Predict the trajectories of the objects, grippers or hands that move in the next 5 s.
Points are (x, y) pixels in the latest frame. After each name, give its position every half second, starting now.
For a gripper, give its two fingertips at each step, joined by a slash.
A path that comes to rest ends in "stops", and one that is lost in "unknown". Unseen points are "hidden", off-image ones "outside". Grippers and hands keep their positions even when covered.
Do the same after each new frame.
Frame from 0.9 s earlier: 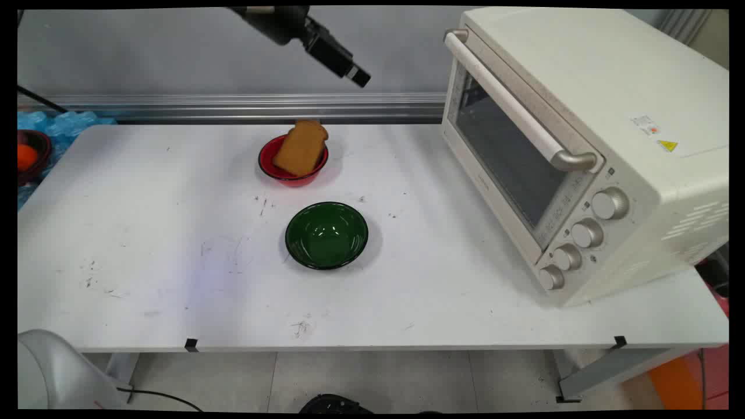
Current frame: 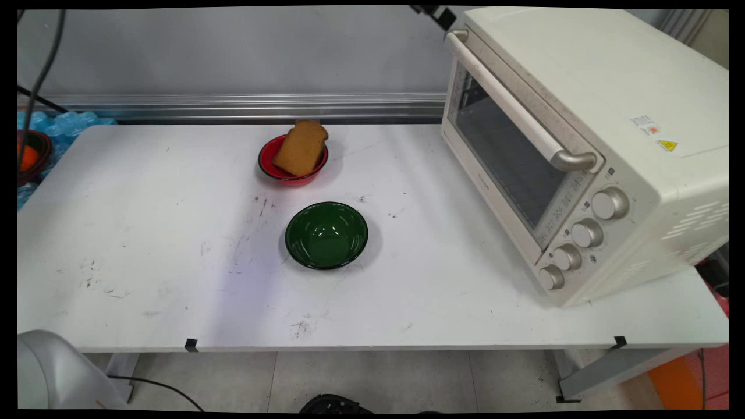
toaster oven door: (510, 142) (510, 142) (510, 142) (510, 142) (510, 142) (510, 142) (510, 142) (505, 144) (497, 147) (489, 152) (483, 156)
black robot gripper: (463, 36)/(460, 31) (490, 36)/(486, 31) (504, 46)/(499, 41) (511, 60)/(506, 57) (508, 69)/(504, 65) (504, 75)/(501, 71) (506, 80)/(502, 77) (498, 89)/(494, 86) (483, 100)/(479, 97) (469, 112)/(466, 108) (458, 122)/(455, 118)

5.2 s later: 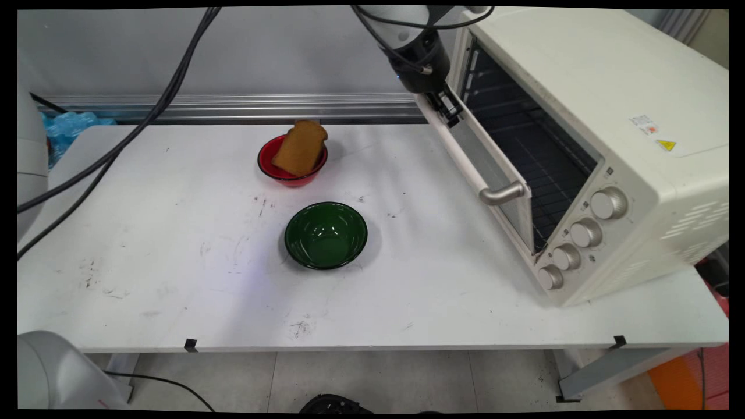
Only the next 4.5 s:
toaster oven door: (481, 158) (470, 166) (461, 172) (454, 177) (452, 179) (455, 177) (455, 177) (453, 178) (449, 182) (443, 190)
black robot gripper: (454, 126)/(451, 122) (440, 138)/(436, 134) (427, 150)/(423, 146) (418, 165)/(415, 162) (417, 172)/(414, 169) (421, 166)/(418, 163) (418, 162)/(414, 159) (409, 163)/(406, 159) (400, 170)/(397, 166) (385, 179)/(382, 175)

